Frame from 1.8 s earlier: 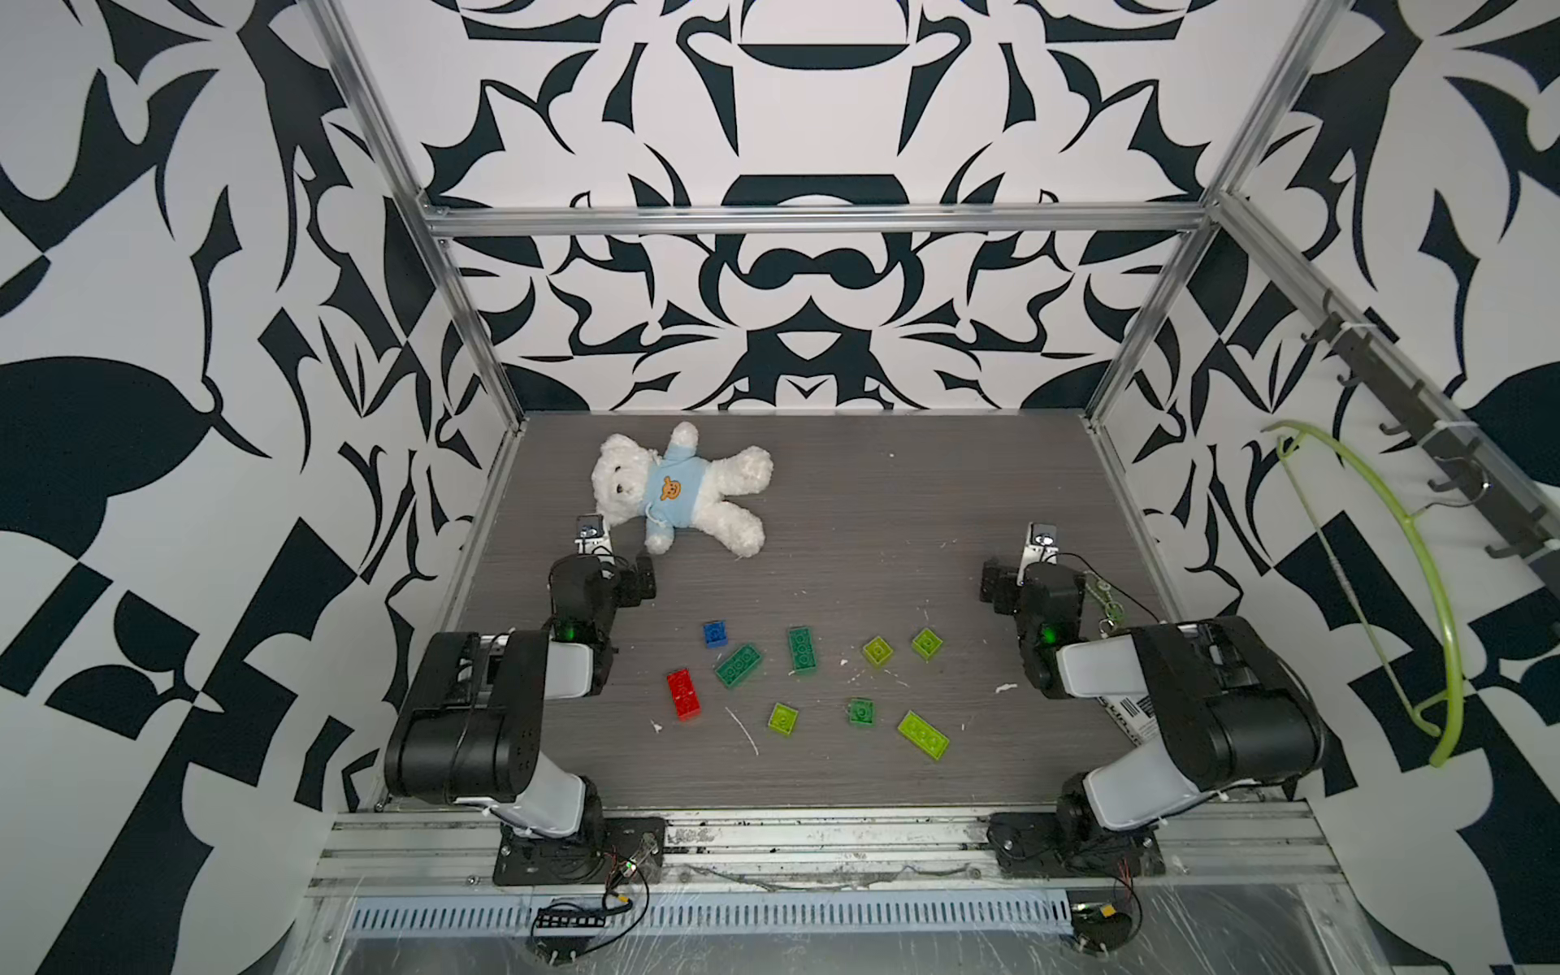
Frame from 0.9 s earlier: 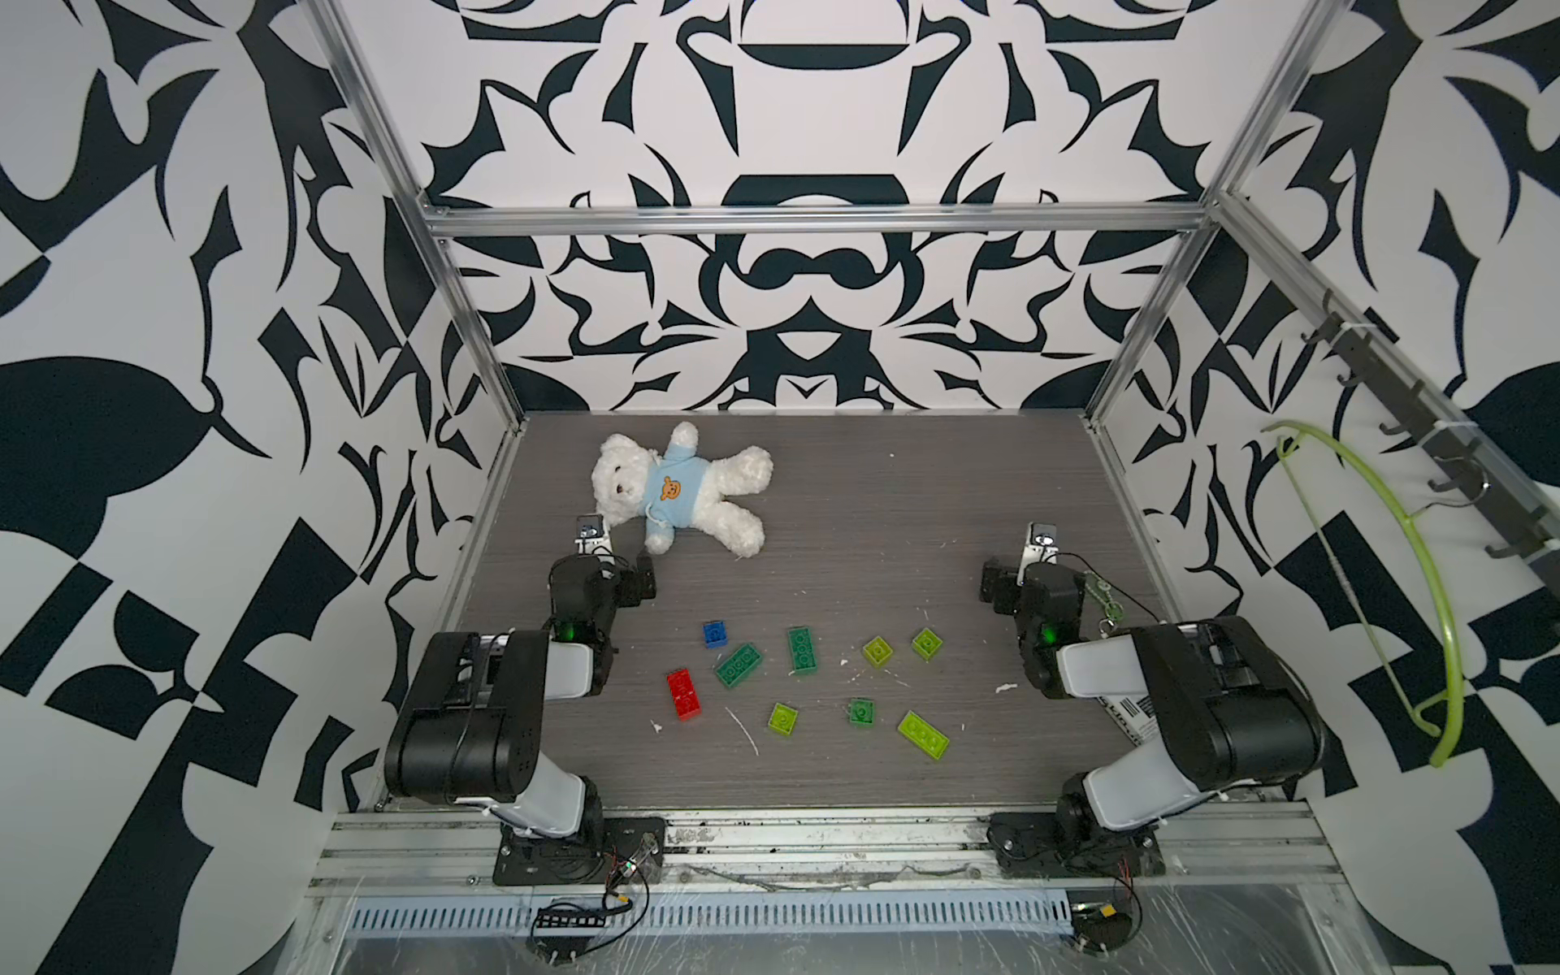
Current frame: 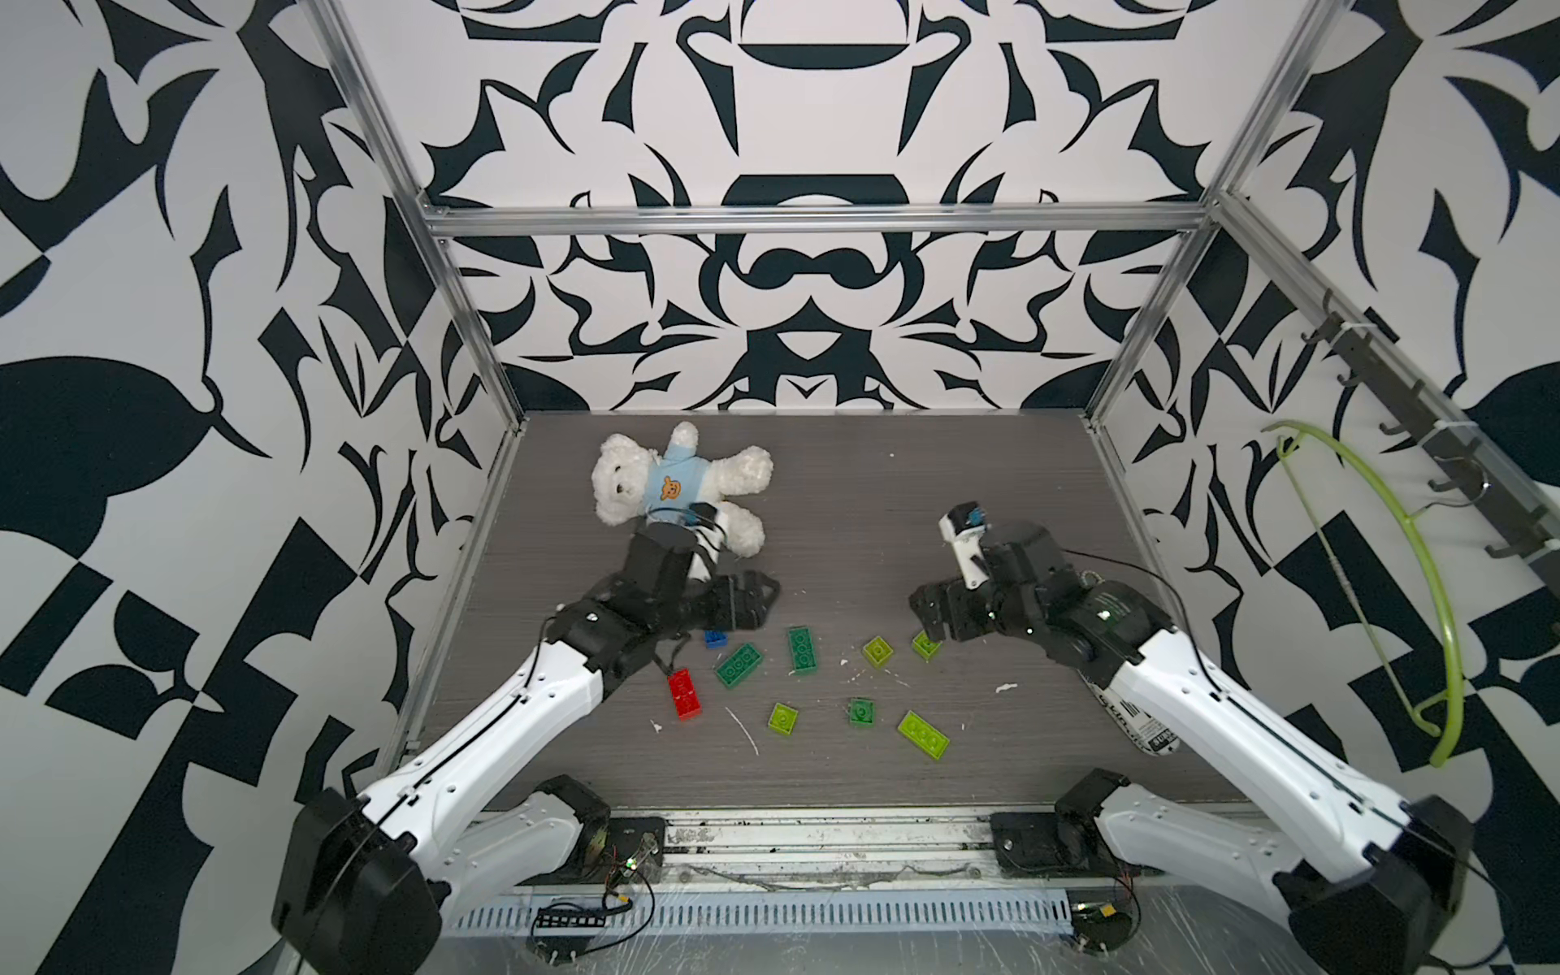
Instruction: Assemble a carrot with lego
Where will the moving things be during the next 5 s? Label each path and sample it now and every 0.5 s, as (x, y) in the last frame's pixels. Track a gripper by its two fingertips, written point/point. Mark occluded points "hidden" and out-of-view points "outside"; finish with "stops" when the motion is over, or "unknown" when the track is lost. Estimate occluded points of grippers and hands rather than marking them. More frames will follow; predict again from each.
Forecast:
robot's left gripper: (725, 587)/(779, 589) (754, 679)/(805, 686) (701, 665)/(748, 649) (698, 662)/(746, 646) (698, 659)/(745, 643) (692, 656)/(741, 642) (648, 647)/(702, 624) stops
robot's right gripper: (917, 596)/(973, 581) (855, 717)/(887, 678) (846, 734)/(861, 683) (852, 744)/(858, 704) (854, 739)/(860, 707) (838, 713)/(846, 694) (776, 723)/(787, 705) stops

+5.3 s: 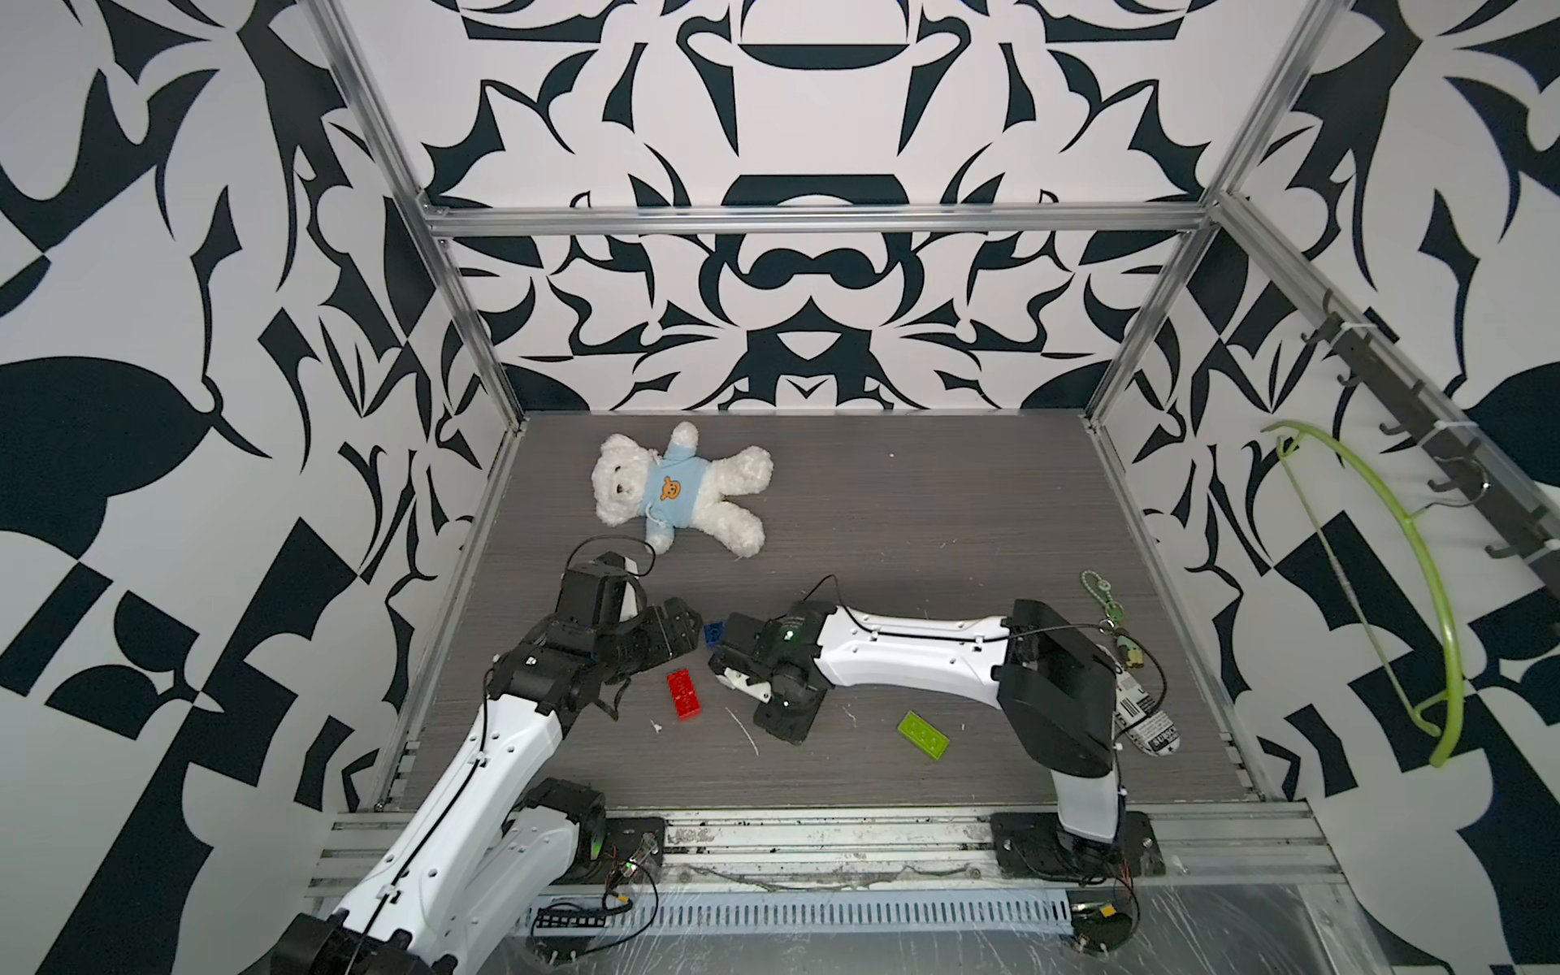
robot's right gripper: (777, 730)/(786, 711) (776, 729)/(786, 710) (775, 729)/(786, 710) (775, 729)/(787, 711) (769, 727)/(782, 709) (767, 726)/(780, 707) (768, 727)/(780, 709) (753, 746)/(788, 692) (761, 698)/(803, 651) (781, 669)/(823, 647) (786, 657)/(809, 647)

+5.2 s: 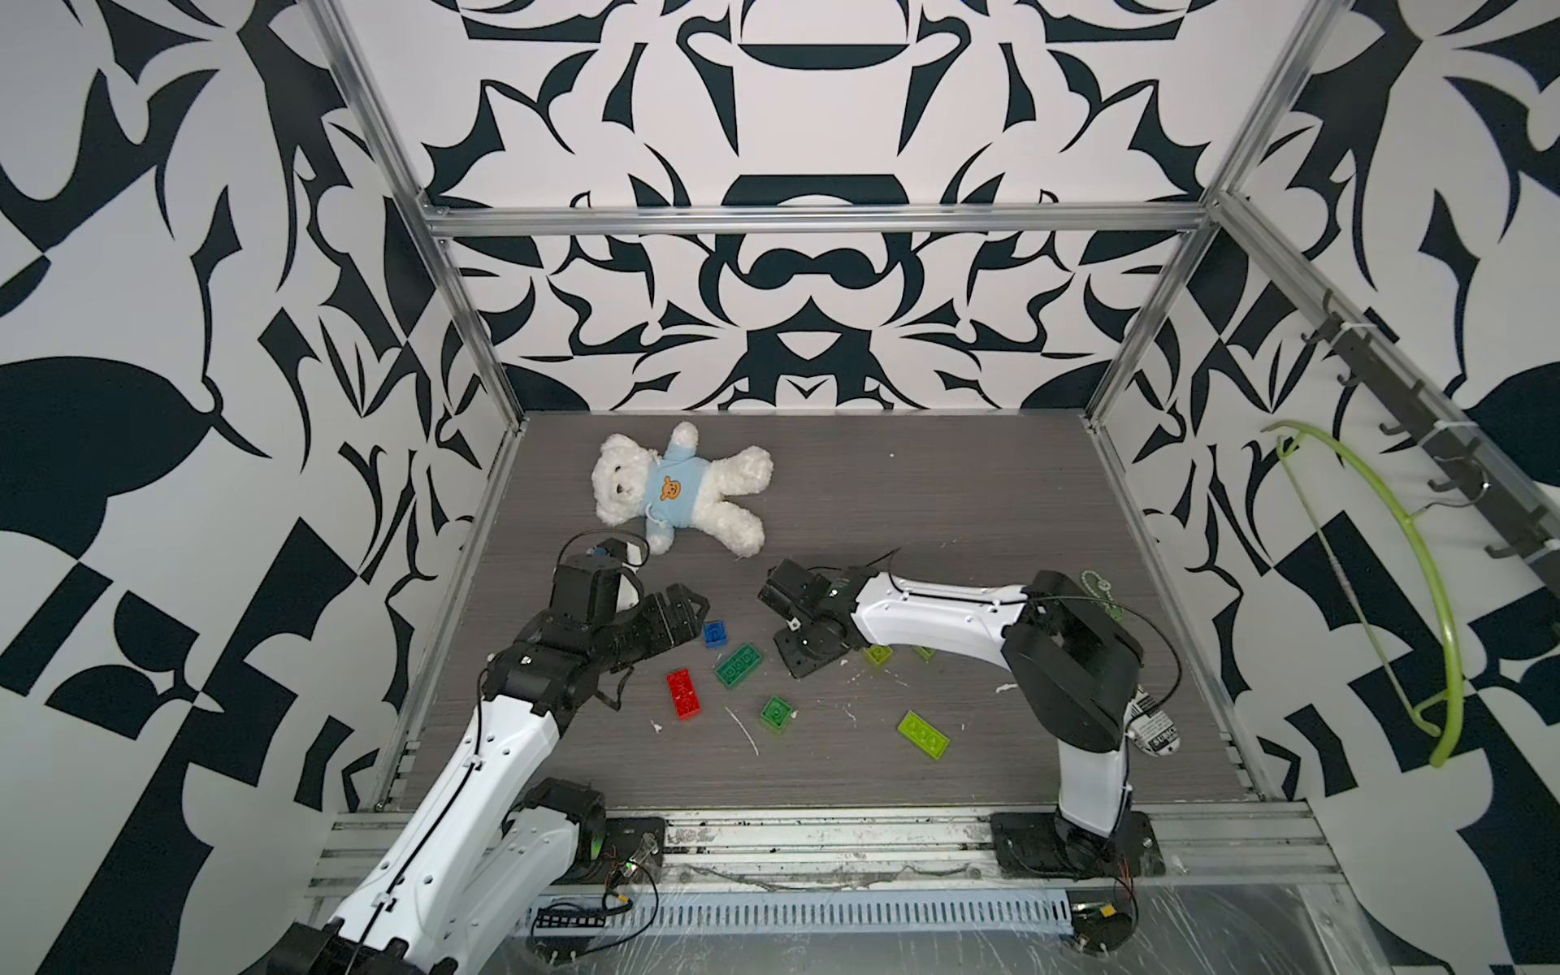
robot's left gripper: (659, 626)/(707, 604) (650, 623)/(702, 604) (644, 625)/(698, 605) (647, 625)/(701, 606) (649, 626)/(702, 606) (649, 626)/(702, 606) (650, 626)/(703, 607) (648, 625)/(701, 606) (647, 625)/(700, 605) (636, 623)/(690, 602) (636, 675)/(687, 644)
robot's right gripper: (790, 655)/(808, 646) (784, 682)/(797, 668) (760, 718)/(773, 701) (765, 717)/(777, 700) (764, 719)/(776, 702) (764, 718)/(777, 701) (764, 720)/(776, 703) (762, 721)/(776, 704) (758, 720)/(771, 702) (744, 733)/(782, 682) (766, 651)/(807, 611)

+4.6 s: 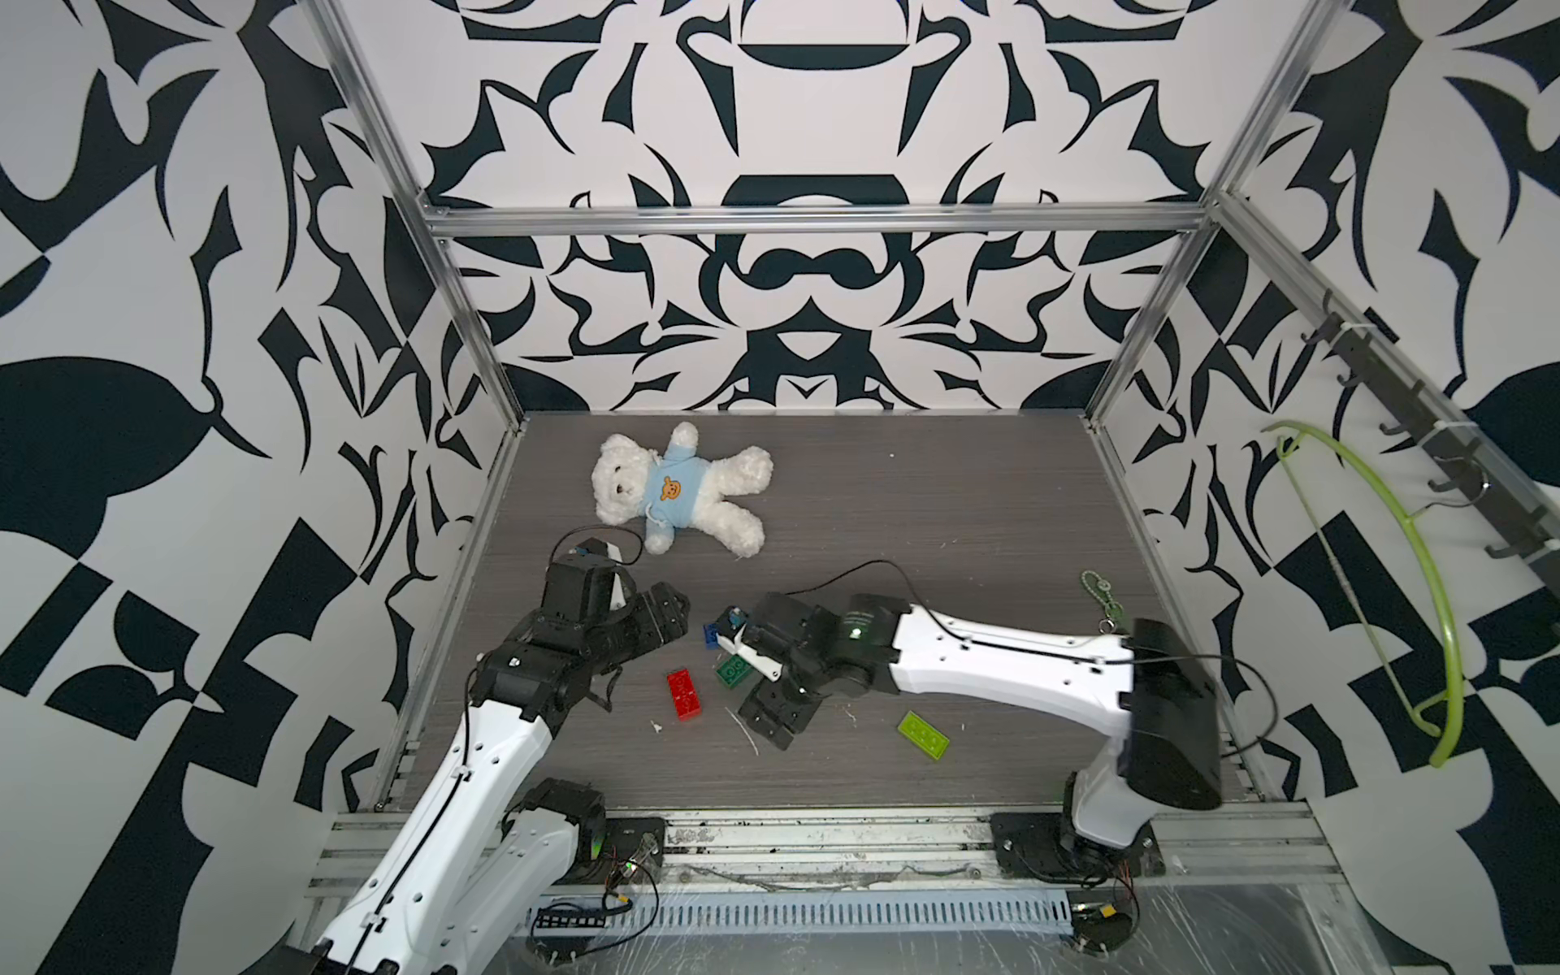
long red brick: (682, 692) (682, 692) (682, 692) (684, 693) (690, 692) (734, 651) hidden (773, 702) stops
robot's left gripper: (635, 627)/(687, 603) (634, 682)/(687, 653) (639, 697)/(698, 673) (664, 695)/(707, 678) (674, 694)/(701, 685) (691, 644)/(714, 638) (757, 637)/(771, 659) (779, 696)/(771, 721) stops
robot's right gripper: (746, 722)/(785, 670) (767, 648)/(808, 609) (780, 640)/(822, 604) (783, 646)/(824, 611) (783, 649)/(823, 615) (818, 637)/(858, 607) (886, 598)/(931, 577) (891, 608)/(937, 586) (892, 617)/(936, 595) stops

